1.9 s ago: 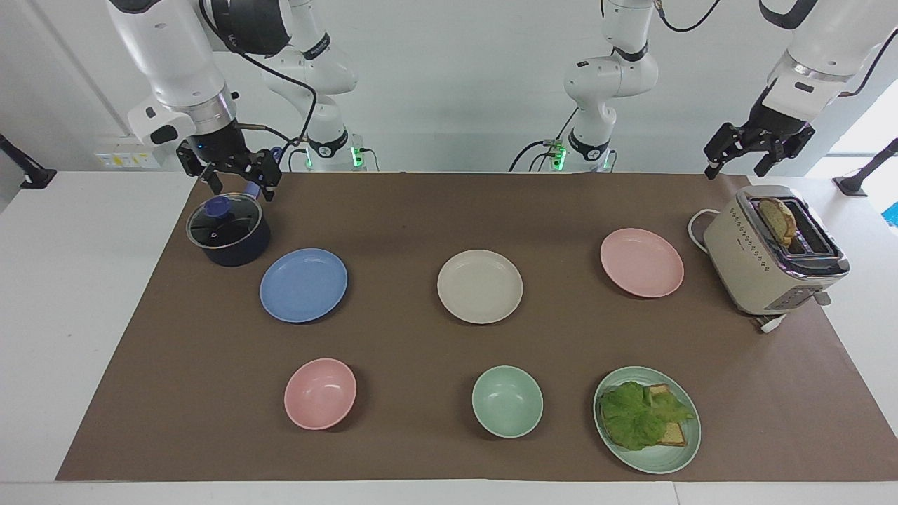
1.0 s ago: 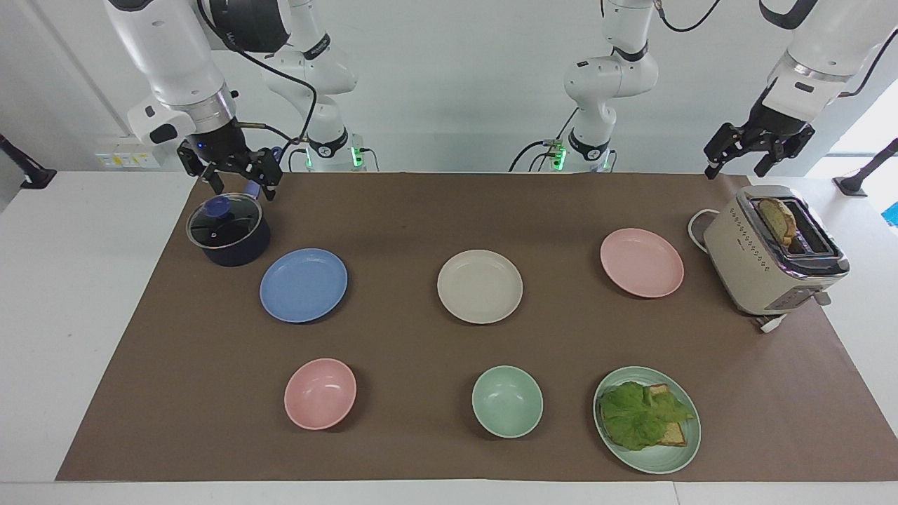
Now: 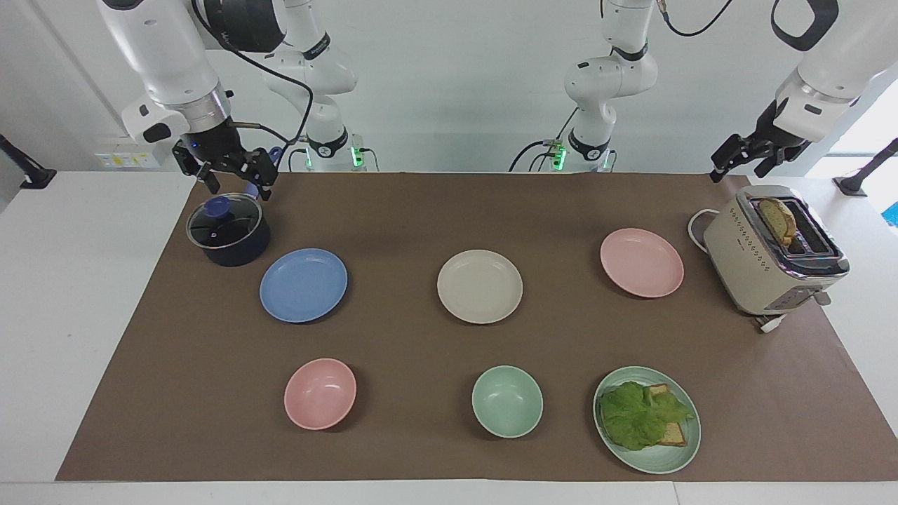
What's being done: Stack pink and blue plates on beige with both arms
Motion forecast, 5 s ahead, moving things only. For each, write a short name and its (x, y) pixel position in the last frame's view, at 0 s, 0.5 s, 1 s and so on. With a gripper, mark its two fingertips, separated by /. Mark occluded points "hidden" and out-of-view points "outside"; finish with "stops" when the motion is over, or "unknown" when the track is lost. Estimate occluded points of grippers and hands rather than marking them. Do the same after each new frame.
pink plate: (641, 262) (641, 262) (641, 262) (641, 262) (641, 262) (640, 262) (639, 261) (636, 250) (606, 237) (548, 243) (509, 255)
robot's left gripper: (718, 178)/(758, 173) (690, 217)/(727, 212) (665, 241)/(699, 236) (656, 252)/(689, 247) (664, 252)/(696, 247) (662, 257)/(683, 255) (673, 257)/(675, 257) (673, 240)/(675, 240) (651, 224)/(653, 224) (586, 229)/(588, 229) (536, 255)/(538, 255)

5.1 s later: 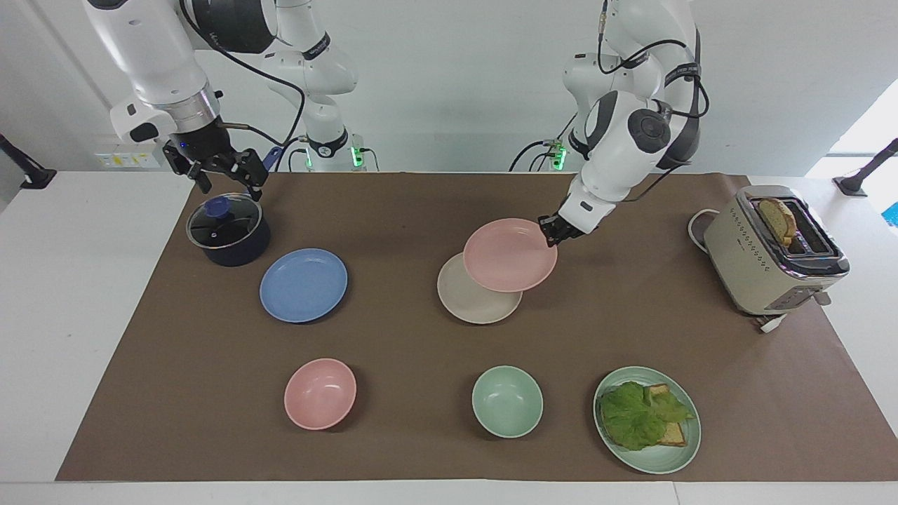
pink plate: (509, 255) (486, 275) (479, 275) stops
robot's left gripper: (532, 259)/(534, 259) (522, 266)/(523, 266) (516, 265)/(518, 265) (506, 266)/(531, 264) (532, 270)/(567, 266) (626, 271)/(665, 267) (687, 241)/(729, 238) (709, 199)/(755, 196) stops
robot's right gripper: (208, 189)/(255, 196) (205, 189)/(252, 197) (205, 189)/(252, 197) (205, 189)/(252, 197) (205, 189)/(252, 197) (199, 190)/(245, 199) (195, 195)/(242, 203) (199, 217)/(244, 225) (212, 254)/(254, 259) (222, 269)/(261, 273) (236, 280)/(273, 283)

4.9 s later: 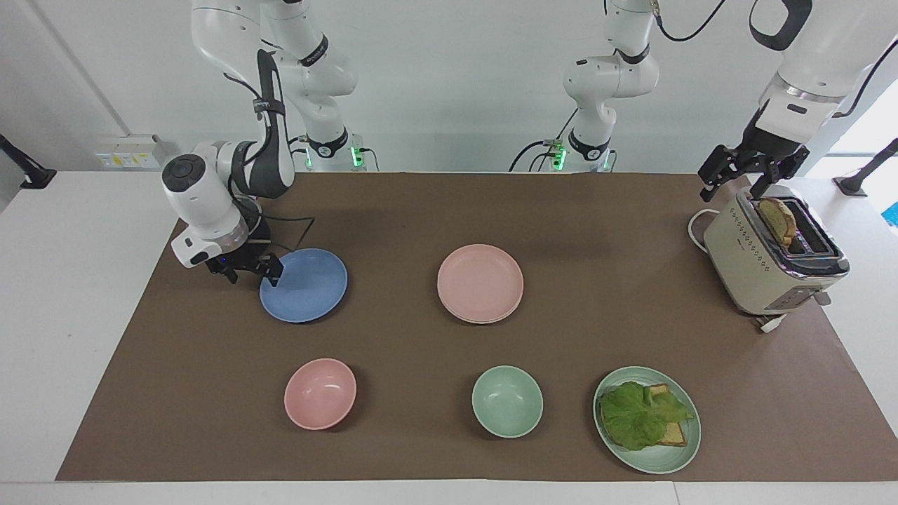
blue plate: (303, 285) (303, 285) (303, 288) (325, 269) (359, 263) (416, 261) (465, 273) (474, 276) (481, 278) stops
robot's right gripper: (235, 280)/(272, 282) (249, 284)/(274, 286) (262, 285)/(264, 285) (277, 266)/(279, 266) (332, 256)/(334, 256) (390, 258)/(392, 258) (421, 266)/(422, 266) (431, 268)/(432, 268) (439, 270)/(441, 270) stops

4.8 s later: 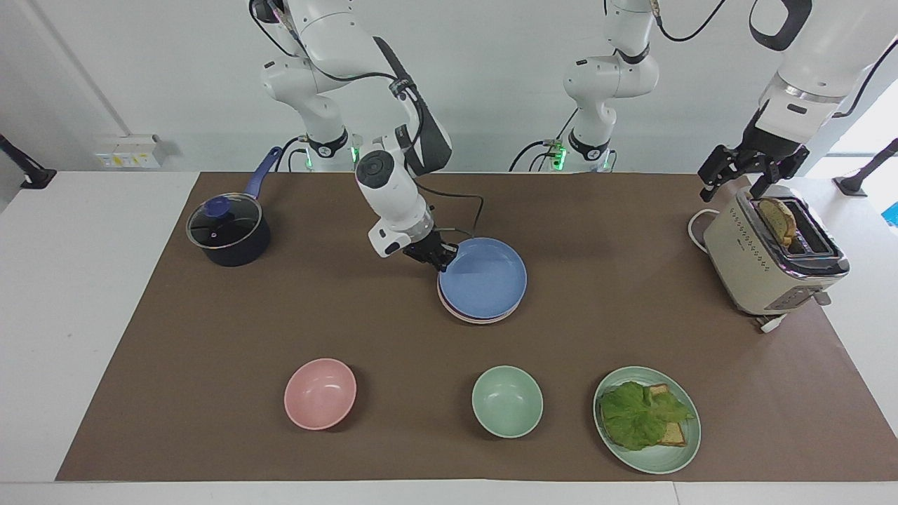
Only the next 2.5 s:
robot's right gripper: (441, 269)/(443, 269) (427, 267)/(450, 269) (358, 254)/(396, 258) (273, 223)/(315, 227) (237, 180)/(284, 186) (233, 182)/(281, 188)

